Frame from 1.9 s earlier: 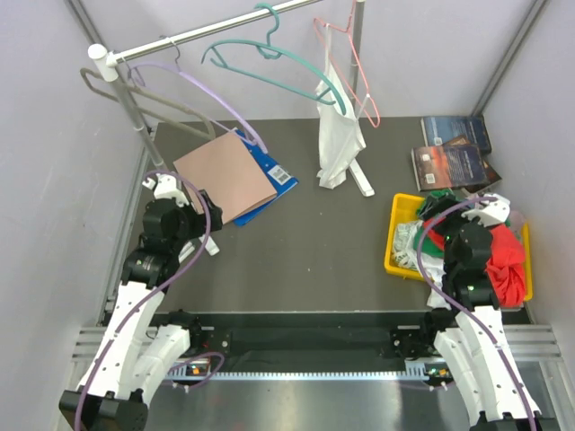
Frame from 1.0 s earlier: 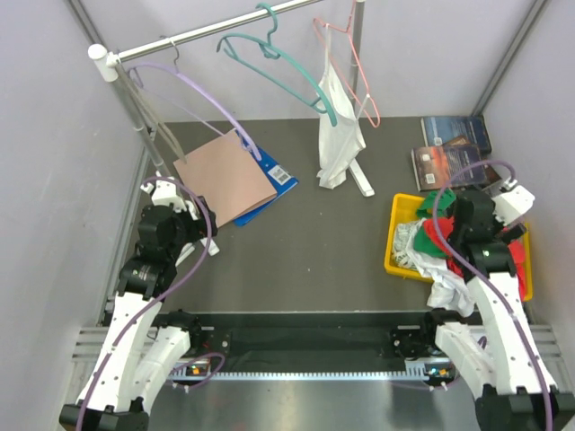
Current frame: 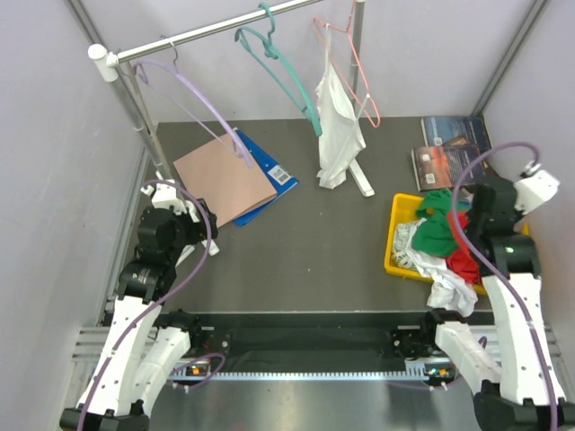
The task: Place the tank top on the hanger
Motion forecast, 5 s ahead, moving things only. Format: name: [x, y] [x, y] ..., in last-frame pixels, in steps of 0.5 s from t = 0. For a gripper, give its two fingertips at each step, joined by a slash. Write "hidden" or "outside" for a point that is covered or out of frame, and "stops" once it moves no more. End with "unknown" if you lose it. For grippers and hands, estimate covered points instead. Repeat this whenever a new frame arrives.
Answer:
red tank top: [481, 244] [506, 215] [458, 165] [410, 142] [341, 153] [313, 196] [307, 240] [299, 248] [305, 244] [304, 245] [298, 230]
teal hanger: [280, 70] [278, 72] [273, 72] [273, 73] [272, 74] [269, 74] [269, 73] [266, 72] [265, 70] [266, 71] [264, 75]
green garment: [438, 223] [442, 218] [478, 218] [477, 222] [458, 225] [462, 224] stops
robot's left gripper: [181, 221]/[214, 215] [183, 220]/[215, 216] [184, 220]/[217, 215] [186, 219]/[218, 216] [186, 219]/[218, 216] [186, 219]/[218, 216] [195, 222]/[225, 218] [213, 239]/[237, 232] [269, 248]/[294, 248] [287, 239]/[310, 241] [296, 222]/[297, 222]
robot's right gripper: [491, 210]/[492, 211] outside [491, 29]/[492, 29] [422, 7]/[423, 7] outside [304, 82]/[304, 81] [276, 200]/[276, 200] [268, 212]/[299, 205] [343, 244]/[371, 248] [351, 259]/[372, 263] [363, 246]/[363, 246]

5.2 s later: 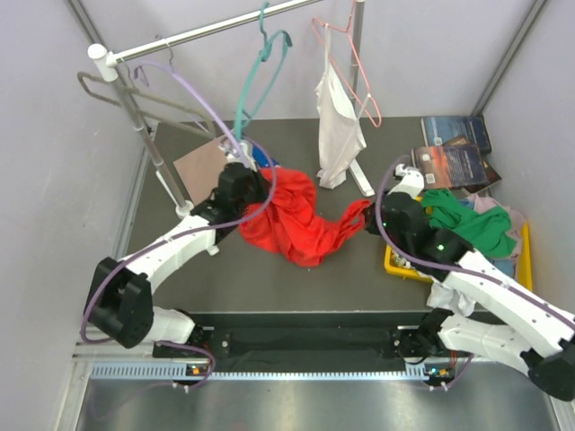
red tank top: [295, 218] [286, 214] [287, 218] [285, 217] [281, 220] [277, 223] [273, 226] [272, 225] [266, 218] stops
teal hanger: [261, 77] [270, 69] [270, 71] [275, 72] [277, 70] [280, 68] [281, 65] [274, 61] [279, 62] stops
robot's left gripper: [269, 184]/[270, 184] [252, 215]/[280, 214] [274, 250]/[296, 249] [281, 260]/[301, 258] [267, 265]/[287, 261] [249, 277]/[269, 272] [259, 284]/[273, 279] [265, 262]/[265, 262] [215, 246]/[215, 246] [210, 247]/[210, 247] [209, 246]/[209, 246]
robot's right gripper: [365, 211]/[366, 211] [307, 276]/[335, 268] [329, 257]/[347, 254] [326, 264]/[336, 262] [288, 281]/[288, 281] [287, 262]/[308, 258] [306, 249]/[320, 247] [313, 246]/[327, 245] [306, 241]/[321, 238] [287, 224]/[303, 217] [285, 222]/[287, 220]

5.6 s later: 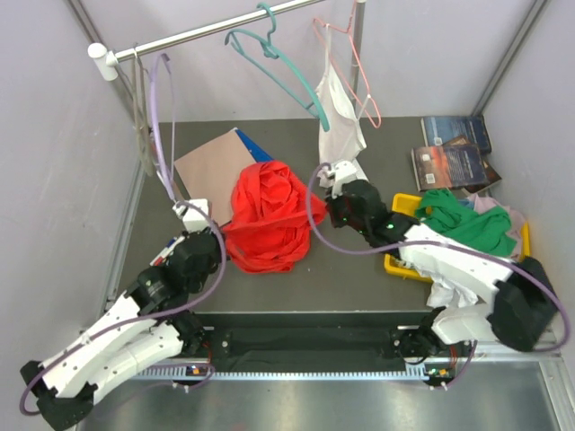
red tank top: [270, 217] [291, 226] [304, 232] stops
teal hanger: [279, 66] [278, 69] [277, 71] [275, 72] [273, 72] [272, 72] [275, 72] [276, 70] [276, 61] [311, 88] [337, 150]
robot's left gripper: [223, 234]/[223, 234] [248, 200]/[249, 201] [248, 220]/[278, 234] [240, 230]/[271, 241] [235, 234]/[266, 242] [233, 234]/[265, 241] [233, 234]/[265, 241] [232, 233]/[264, 240] [234, 235]/[266, 242] [248, 242]/[274, 250] [256, 264]/[279, 270]
robot's right gripper: [327, 207]/[328, 206] [362, 216]/[363, 216] [353, 224]/[383, 214] [339, 177]/[370, 159] [282, 141]/[312, 125] [261, 116]/[294, 106] [279, 120]/[311, 110] [288, 115]/[292, 114] [290, 94]/[294, 92] [330, 141]/[334, 139] [369, 209]/[372, 207]

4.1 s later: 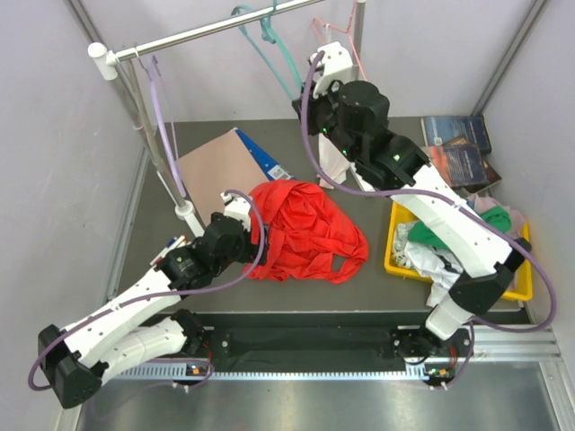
teal hanger: [278, 57] [323, 100] [342, 169] [346, 185] [328, 214] [318, 236] [310, 227] [301, 228] stops
robot's left gripper: [237, 237]/[268, 245] [252, 250]/[277, 258] [259, 262]/[281, 267] [262, 249]/[262, 249] [237, 208]/[237, 208] [237, 206]/[237, 206] [244, 206]/[244, 206] [262, 197]/[262, 197] [265, 191]/[265, 191] [246, 189]/[272, 193] [278, 195]/[300, 207]
robot's right gripper: [295, 101]/[299, 99] [346, 156]/[350, 154] [370, 220]/[374, 219] [379, 236]/[382, 234] [376, 254]/[378, 251] [362, 271]/[365, 269] [353, 263]/[355, 261] [337, 264]/[339, 262] [334, 256]/[336, 254] stops

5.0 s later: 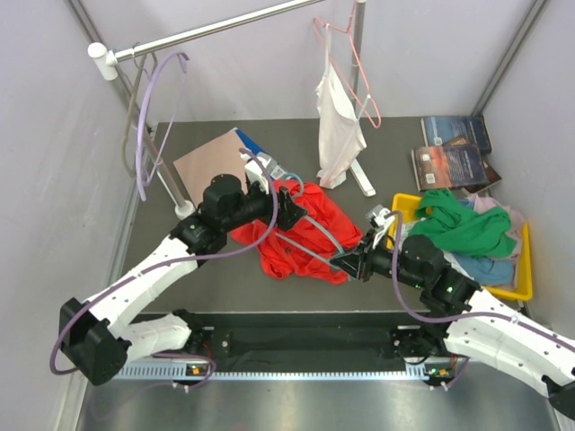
teal hanger: [297, 225] [296, 226] [292, 232] [288, 234] [284, 236] [280, 237] [273, 233] [273, 225] [272, 221] [272, 223] [279, 226]
robot's left gripper: [283, 197]/[306, 209] [289, 193]/[302, 200] [294, 198]/[295, 199] [284, 205]/[285, 206] [275, 204]/[277, 205] [273, 204]/[275, 205] [264, 201]/[266, 202] [265, 195]/[267, 195] [258, 195]/[260, 196] [251, 195]/[253, 196] [261, 199]/[263, 200]
robot's right gripper: [331, 258]/[333, 256] [330, 257]/[332, 255] [326, 257]/[328, 255] [335, 239]/[360, 232] [341, 264]/[364, 263] [341, 267]/[355, 266] [347, 261]/[347, 261] [347, 257]/[348, 257] [341, 242]/[342, 242] [346, 241]/[347, 241] [342, 233]/[343, 233]

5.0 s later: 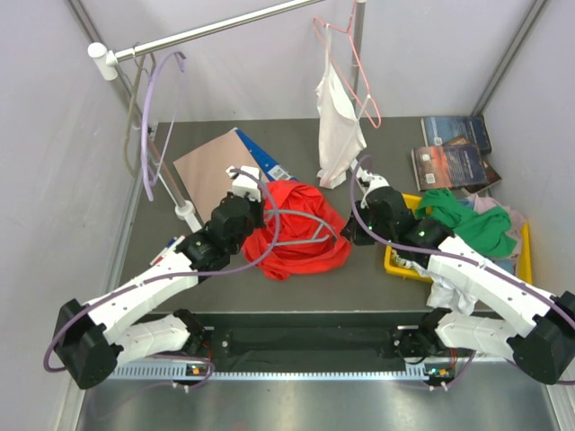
red tank top: [296, 230] [293, 230] [289, 230] [284, 229] [287, 226] [291, 219] [302, 193] [307, 156] [305, 128] stops
teal hanger: [279, 226] [289, 226] [292, 227] [294, 227] [301, 223] [315, 208] [326, 158] [327, 94] [322, 45] stops
robot's left gripper: [261, 199]/[263, 200] [273, 199]/[275, 199] [283, 192]/[285, 193] [287, 196]/[289, 197] [292, 203]/[294, 204] [282, 182]/[309, 204] [266, 183]/[296, 203] [261, 194]/[291, 212] stops
robot's right gripper: [342, 233]/[343, 233] [322, 222]/[323, 222] [282, 238]/[299, 232] [316, 226]/[342, 209] [317, 257]/[326, 247] [335, 238]/[337, 237] [352, 201]/[354, 200] [359, 118]/[361, 117] [345, 81]/[347, 80] [343, 72]/[346, 72] [339, 82]/[351, 80]

